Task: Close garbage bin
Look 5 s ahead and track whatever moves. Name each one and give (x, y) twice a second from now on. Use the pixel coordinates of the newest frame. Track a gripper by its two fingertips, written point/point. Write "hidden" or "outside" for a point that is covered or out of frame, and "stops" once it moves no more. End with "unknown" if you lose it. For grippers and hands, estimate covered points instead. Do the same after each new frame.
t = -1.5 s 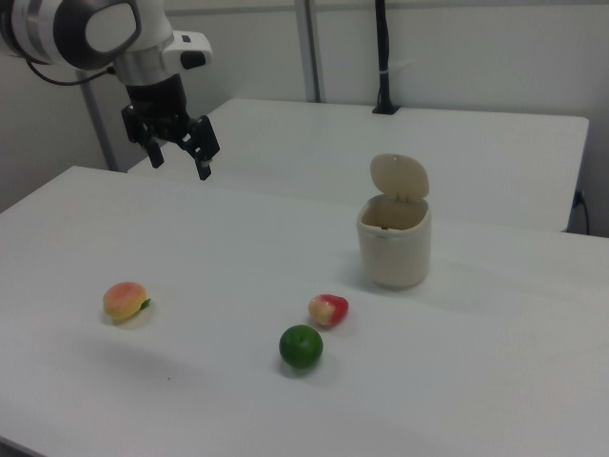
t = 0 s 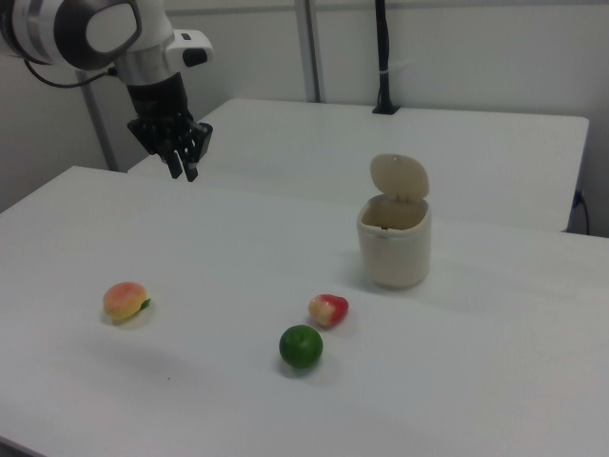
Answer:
cream garbage bin lid: (400, 177) (400, 177) (400, 177) (400, 177) (400, 177) (400, 177) (400, 177) (398, 181) (397, 186) (395, 195) (394, 207)
gripper: (196, 179)/(182, 177) (192, 176)/(192, 176) (241, 167)/(240, 167) (296, 137)/(295, 137) (335, 111)/(334, 111) (370, 117)/(369, 117) (393, 140)/(392, 140) (399, 153)/(399, 153) (408, 161)/(408, 160) (402, 189)/(401, 188) (395, 211)/(394, 211)

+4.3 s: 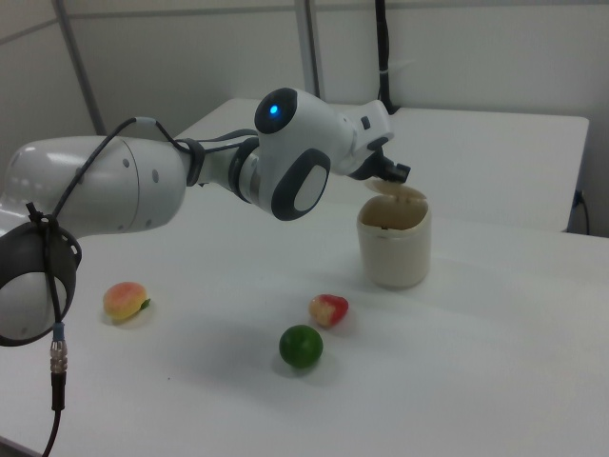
cream garbage bin lid: (396, 189) (394, 204) (394, 209) stops
gripper: (404, 180)/(404, 180) (396, 203)/(396, 202) (394, 218)/(393, 218) (393, 219)/(393, 218) (391, 191)/(391, 191) (344, 174)/(326, 170) (275, 176)/(232, 163) (203, 164)/(165, 149) (177, 174)/(139, 161) (190, 176)/(147, 167) (194, 175)/(151, 166)

